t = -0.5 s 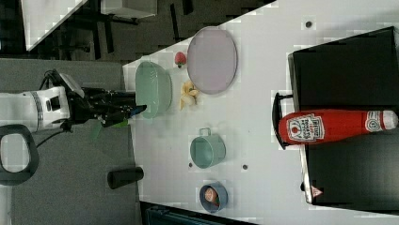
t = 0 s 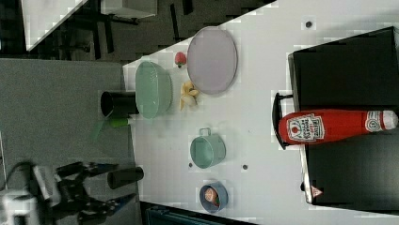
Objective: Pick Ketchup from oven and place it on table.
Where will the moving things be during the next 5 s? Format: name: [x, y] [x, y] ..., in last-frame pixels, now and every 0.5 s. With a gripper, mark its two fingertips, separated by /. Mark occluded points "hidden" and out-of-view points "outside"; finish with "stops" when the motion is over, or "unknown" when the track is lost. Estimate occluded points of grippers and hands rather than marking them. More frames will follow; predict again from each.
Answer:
red plush ketchup bottle: [334, 125] [334, 125] [334, 125] [334, 125] [341, 128] [315, 125] [274, 120] [224, 126] [195, 132] [217, 131] [239, 130]
black robot gripper: [118, 166]/[136, 195] [172, 145]/[188, 177] [225, 123]/[241, 160] [278, 102]/[293, 142] [296, 111]/[311, 152] [283, 113]/[295, 147] [255, 112]/[262, 135] [212, 118]/[219, 137] [186, 124]/[193, 141] [209, 123]/[215, 140] [232, 123]/[237, 139]

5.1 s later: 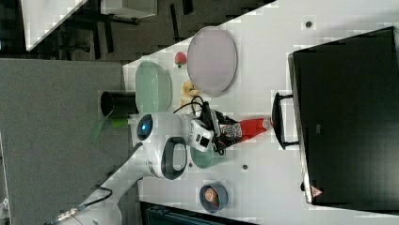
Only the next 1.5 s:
black robot gripper: [238, 122]/[242, 139] [196, 105]/[204, 128] [154, 91]/[165, 121] [117, 107]/[127, 142]

